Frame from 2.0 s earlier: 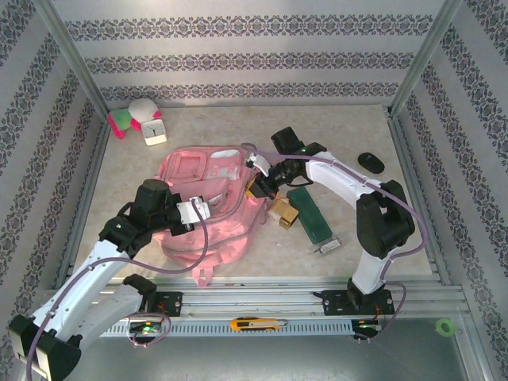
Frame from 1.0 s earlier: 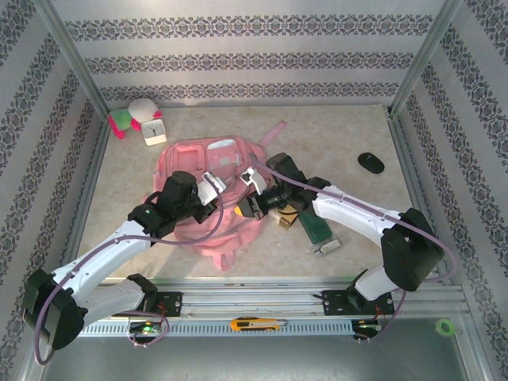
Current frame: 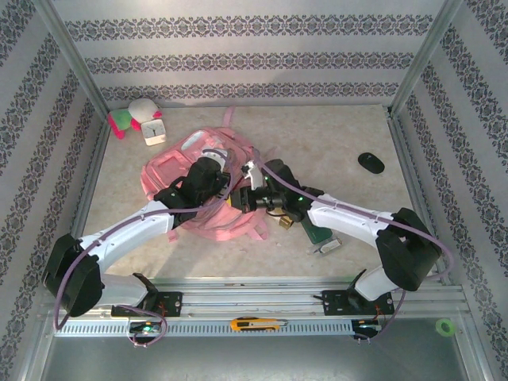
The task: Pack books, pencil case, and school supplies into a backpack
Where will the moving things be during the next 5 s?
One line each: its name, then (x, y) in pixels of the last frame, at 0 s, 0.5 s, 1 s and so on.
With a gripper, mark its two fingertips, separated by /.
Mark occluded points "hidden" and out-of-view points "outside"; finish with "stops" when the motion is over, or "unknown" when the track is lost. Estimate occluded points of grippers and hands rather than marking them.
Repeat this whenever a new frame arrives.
pink backpack: (206, 185) (208, 190) (210, 189) (212, 188) (212, 186) (210, 184) (208, 182) (219, 184) (226, 186) (229, 187) (226, 192)
robot's left gripper: (227, 172)/(228, 173) (220, 184)/(220, 184) (226, 189)/(226, 190) (201, 172)/(212, 180) (185, 205)/(198, 205) (197, 209)/(207, 207) (203, 205)/(203, 205) (184, 202)/(184, 202) (180, 185)/(180, 185) (183, 183)/(183, 183) (188, 199)/(188, 199)
robot's right gripper: (227, 200)/(227, 200) (240, 185)/(251, 185) (223, 185)/(234, 192) (219, 177)/(220, 177) (213, 176)/(213, 176) (211, 176)/(212, 177) (212, 176)/(212, 177) (234, 157)/(235, 157) (236, 148)/(236, 148) (238, 136)/(240, 140) (218, 157)/(224, 166)

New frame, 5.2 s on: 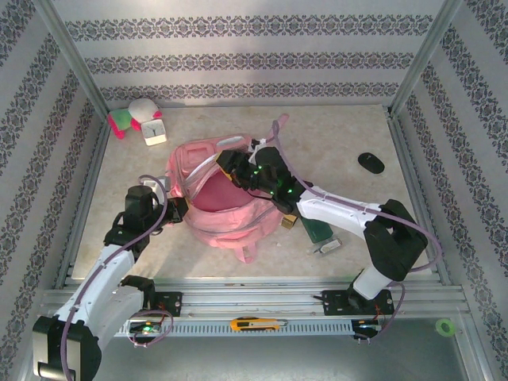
pink backpack: (225, 191) (224, 187) (227, 188) (229, 189) (227, 190) (212, 179) (207, 175) stops
robot's left gripper: (189, 200)/(189, 200) (179, 190)/(182, 190) (179, 187)/(182, 187) (172, 175)/(180, 175) (151, 169)/(167, 167) (152, 178)/(167, 175) (159, 185)/(173, 182) (174, 189)/(187, 187) (182, 189)/(195, 189) (183, 188)/(195, 189) (195, 185)/(210, 195)
robot's right gripper: (215, 159)/(221, 166) (232, 162)/(232, 162) (234, 154)/(235, 154) (237, 150)/(237, 150) (221, 149)/(221, 149) (201, 149)/(201, 149) (212, 185)/(218, 194) (238, 207)/(251, 216) (294, 203)/(315, 205) (283, 207)/(303, 198) (294, 202)/(316, 197)

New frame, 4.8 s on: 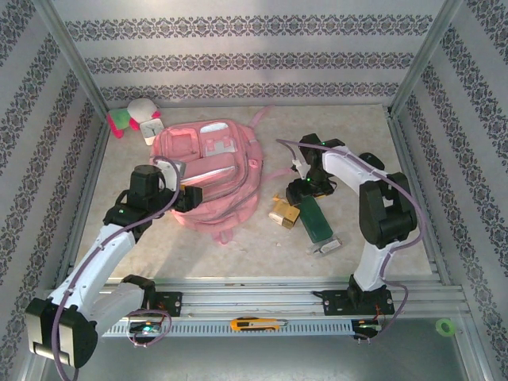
pink backpack: (207, 175) (206, 171) (207, 174) (210, 182) (210, 182) (210, 182) (210, 182) (211, 187) (211, 190) (211, 192) (210, 195)
dark green pencil case: (310, 215) (310, 215) (310, 215) (310, 215) (310, 215) (310, 215) (313, 213) (313, 194) (286, 191) (253, 194) (220, 196)
yellow crank pencil sharpener: (285, 214) (285, 214) (285, 214) (281, 209) (275, 201) (274, 199) (274, 198) (276, 198) hidden hidden hidden
robot's left gripper: (188, 187)/(203, 190) (206, 182)/(220, 196) (210, 165)/(210, 165) (204, 162)/(204, 162) (205, 162)/(205, 162) (206, 163)/(206, 163) (206, 163)/(206, 163) (206, 165)/(206, 165) (208, 170)/(208, 170) (211, 168)/(211, 168) (212, 168)/(212, 168)
robot's right gripper: (294, 203)/(316, 197) (296, 204)/(319, 200) (303, 204)/(328, 201) (296, 210)/(320, 205) (286, 194)/(309, 191) (298, 205)/(323, 200) (301, 217)/(323, 211) (306, 203)/(323, 198) (265, 208)/(266, 186) (234, 206)/(226, 189) (224, 203)/(218, 178)

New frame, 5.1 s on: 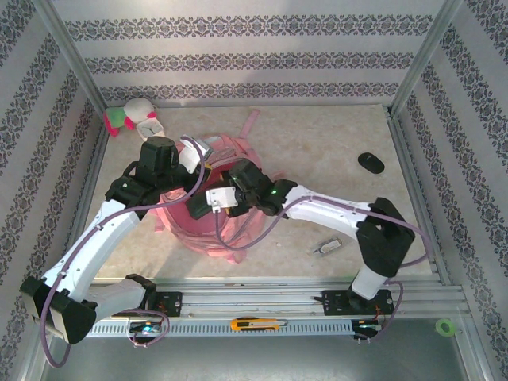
pink backpack: (210, 195) (210, 195) (210, 195) (210, 195) (211, 196) (214, 200) (217, 203) (220, 206) (222, 206) stops
dark green pencil case: (214, 196) (214, 195) (211, 191) (207, 186) (207, 185) (206, 185) (204, 185) (203, 185) hidden hidden hidden
yellow crank pencil sharpener: hidden (277, 198) (277, 198) (277, 198) (278, 198) (281, 198) (285, 198) (287, 198) hidden (287, 198) (287, 198)
robot's left gripper: (212, 168)/(212, 168) (210, 165)/(210, 165) (211, 164)/(211, 164) (212, 163)/(212, 163) (212, 163)/(212, 163) (211, 161)/(211, 161) (210, 161)/(210, 161) (211, 166)/(211, 166) (218, 178)/(218, 178) (206, 168)/(220, 186) (218, 178)/(218, 178)
robot's right gripper: (226, 204)/(223, 180) (220, 210)/(234, 203) (211, 209)/(222, 212) (197, 182)/(208, 187) (202, 202)/(212, 208) (194, 171)/(200, 175) (209, 195)/(222, 202) (226, 176)/(239, 186) (230, 163)/(235, 172) (231, 167)/(232, 170) (233, 166)/(238, 173)

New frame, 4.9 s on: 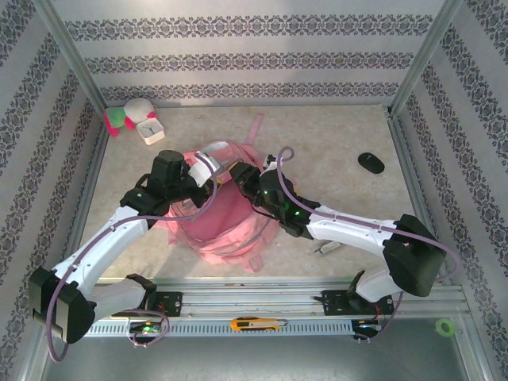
dark green pencil case: hidden (214, 176) (210, 176) (204, 177) stops
yellow crank pencil sharpener: (287, 198) (287, 198) (287, 198) (288, 199) (294, 196) (301, 195) (263, 197) (231, 200) (223, 205) (220, 211) (218, 211)
robot's left gripper: (219, 178)/(221, 180) (211, 170)/(212, 171) (198, 165)/(199, 166) (197, 168)/(198, 169) (198, 169)/(199, 170) (200, 170)/(201, 171) (204, 171)/(205, 172) (207, 165)/(207, 166) stops
robot's right gripper: (232, 166)/(234, 171) (280, 171)/(297, 183) (283, 198)/(310, 194) (275, 200)/(299, 192) (282, 201)/(305, 194) (291, 201)/(313, 195) (268, 188)/(292, 183) (221, 204)/(243, 202) (216, 210)/(239, 208) (209, 204)/(234, 201) (220, 223)/(233, 223)

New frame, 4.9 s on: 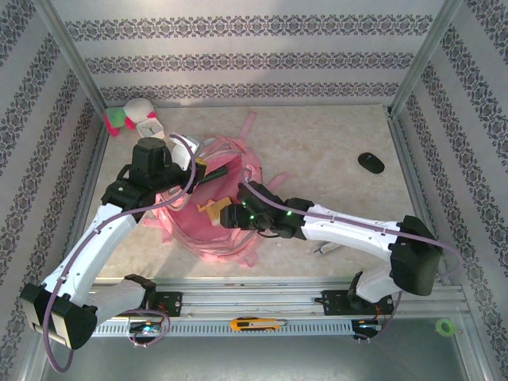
pink backpack: (214, 200) (214, 200) (214, 200) (214, 200) (214, 200) (220, 198) (239, 196) stops
yellow crank pencil sharpener: (219, 211) (215, 208) (210, 202) (208, 199) hidden hidden hidden hidden hidden hidden hidden
robot's left gripper: (207, 163)/(208, 164) (207, 163)/(208, 164) (207, 164)/(208, 164) (207, 173)/(218, 182) (183, 179)/(201, 179) (194, 211)/(202, 208) (202, 185)/(220, 187) (190, 185)/(197, 199) (194, 195)/(195, 205) (190, 206)/(191, 207) (194, 209)/(194, 209)
robot's right gripper: (223, 218)/(239, 218) (215, 222)/(224, 223) (210, 202)/(219, 203) (236, 196)/(256, 195) (244, 190)/(267, 188) (256, 209)/(266, 210) (290, 201)/(310, 206) (286, 201)/(303, 205) (288, 211)/(303, 216) (284, 217)/(299, 222) (253, 227)/(266, 229)

